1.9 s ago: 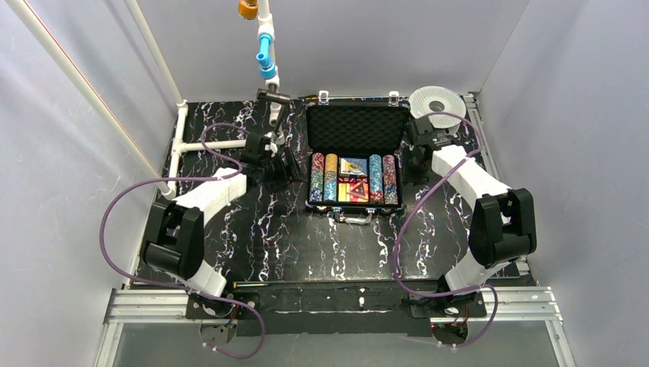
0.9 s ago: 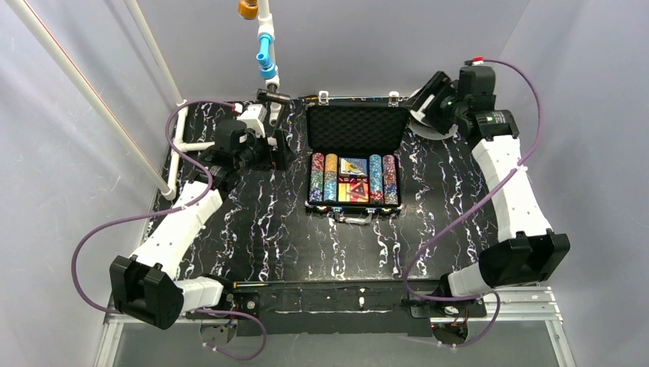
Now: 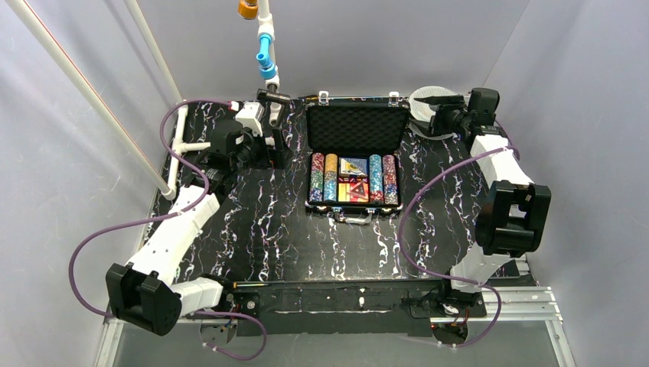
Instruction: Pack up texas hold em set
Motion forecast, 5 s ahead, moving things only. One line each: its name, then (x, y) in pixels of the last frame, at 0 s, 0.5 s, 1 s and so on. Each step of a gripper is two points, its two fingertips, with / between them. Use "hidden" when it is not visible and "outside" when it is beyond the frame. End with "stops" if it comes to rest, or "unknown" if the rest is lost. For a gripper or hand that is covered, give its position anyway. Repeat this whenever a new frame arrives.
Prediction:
black poker chip case: (355, 158) (355, 158) (355, 161) (354, 172) (354, 178) stops
left gripper: (291, 154)/(281, 168) (291, 154)/(281, 168) (290, 154)/(281, 168) (290, 154)/(281, 168) (290, 154)/(281, 168) (292, 155)/(282, 169) (294, 157)/(285, 171) (305, 164)/(294, 175) (323, 179)/(311, 186) (336, 193)/(324, 195) (335, 195)/(323, 196)
right gripper: (414, 99)/(413, 123) (404, 98)/(400, 116) (401, 105)/(400, 118) (398, 128)/(400, 140) (398, 156)/(402, 167) (399, 178)/(406, 187) (402, 192)/(412, 201) (402, 202)/(413, 211) (396, 205)/(406, 212) (391, 208)/(400, 213) (390, 208)/(399, 213)

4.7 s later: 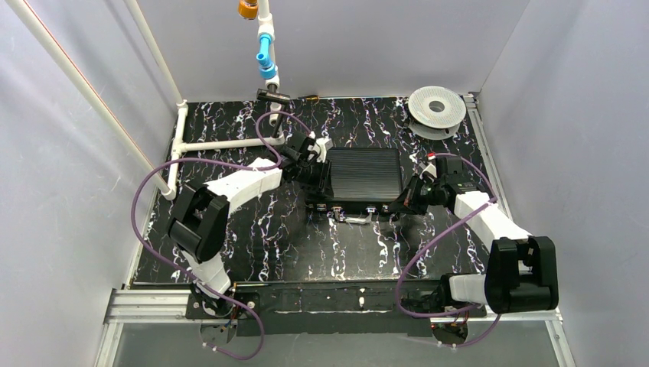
right gripper: (390, 208)/(400, 213) (390, 209)/(399, 214) (390, 210)/(399, 215) (389, 211)/(397, 217) (387, 214)/(396, 219) (387, 214)/(395, 220) (384, 212)/(392, 217) (381, 210)/(389, 214) (381, 205)/(389, 208) (382, 196)/(391, 199) (383, 210)/(391, 213)

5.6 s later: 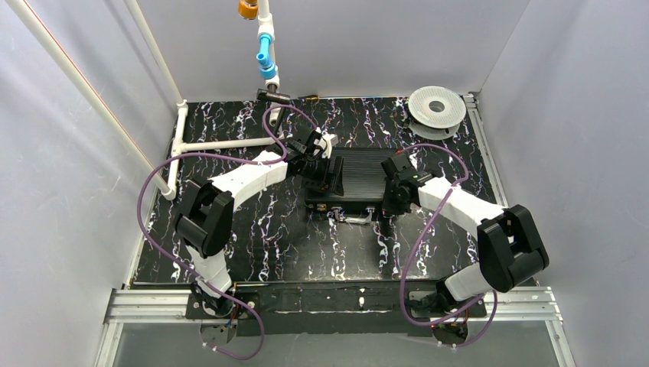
left gripper: (342, 195)/(329, 196) (342, 195)/(329, 196) (342, 195)/(329, 196) (342, 195)/(329, 196) (342, 195)/(329, 196) (340, 192)/(325, 192) (337, 187)/(320, 186) stops
right gripper: (383, 213)/(391, 216) (381, 215)/(388, 219) (382, 217)/(388, 222) (389, 212)/(394, 218) (385, 208)/(391, 215) (361, 210)/(371, 217) (346, 203)/(358, 212) (336, 203)/(347, 213) (325, 209)/(336, 218) (319, 214)/(330, 222) (318, 214)/(328, 222)

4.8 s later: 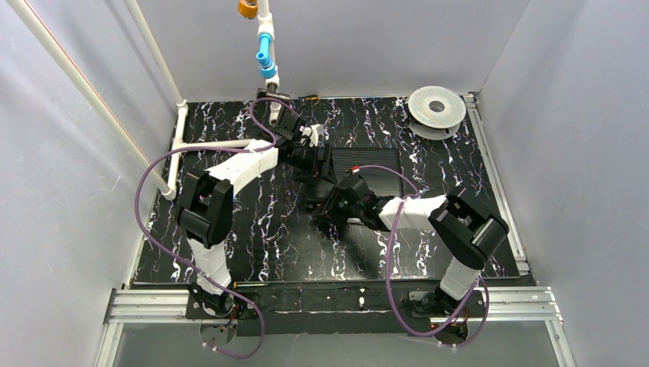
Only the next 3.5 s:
left gripper: (336, 183)/(318, 182) (336, 183)/(318, 182) (336, 183)/(318, 182) (333, 184)/(314, 183) (322, 180)/(306, 185) (307, 172)/(297, 186) (253, 179)/(243, 210) (232, 178)/(225, 215)
right gripper: (317, 213)/(328, 221) (319, 217)/(329, 225) (324, 218)/(334, 226) (338, 219)/(348, 226) (369, 218)/(377, 228) (409, 216)/(415, 231) (446, 197)/(448, 220) (479, 198)/(482, 229)

